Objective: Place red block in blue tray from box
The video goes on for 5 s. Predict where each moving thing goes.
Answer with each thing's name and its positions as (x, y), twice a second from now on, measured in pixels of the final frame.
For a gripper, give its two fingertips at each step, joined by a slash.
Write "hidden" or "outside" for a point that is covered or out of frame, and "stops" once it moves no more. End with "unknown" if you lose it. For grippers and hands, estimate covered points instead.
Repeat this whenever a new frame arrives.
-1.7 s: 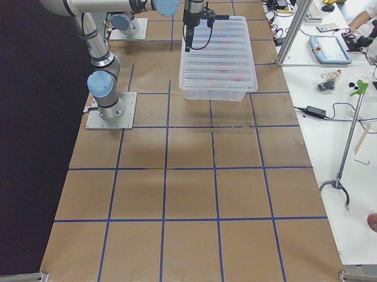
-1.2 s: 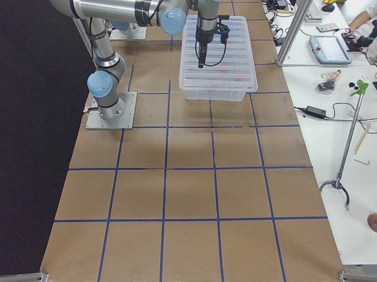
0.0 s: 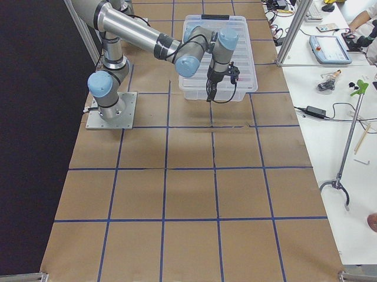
clear plastic box lid: (217, 52) (218, 55) (218, 59) (218, 63) (216, 70) stops
left gripper: (209, 102)/(211, 98) (209, 106)/(211, 102) (209, 110)/(212, 106) (209, 115)/(212, 111) (207, 122)/(210, 119) (207, 105)/(210, 102) (204, 82)/(206, 79) (199, 56)/(201, 53) (197, 45)/(199, 43) (198, 46)/(200, 44) (199, 47)/(201, 45)

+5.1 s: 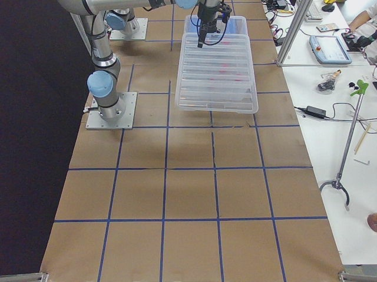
clear plastic box lid: (216, 70) (216, 70) (216, 70) (216, 70) (216, 70) (216, 70) (216, 66) (217, 61) (217, 57) (216, 54) (216, 51)
left gripper: (199, 48)/(201, 45) (200, 47)/(202, 45) (202, 56)/(204, 53) (207, 84)/(209, 81) (206, 110)/(209, 106) (202, 134)/(205, 131) (202, 127)/(205, 124) (202, 118)/(206, 115) (205, 107)/(208, 104) (210, 94)/(212, 90) (212, 80)/(214, 76)

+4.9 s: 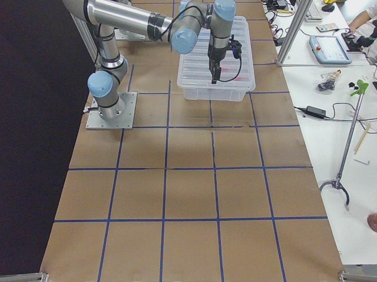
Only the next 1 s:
left gripper: (213, 83)/(216, 80) (208, 67)/(210, 63) (203, 50)/(205, 47)

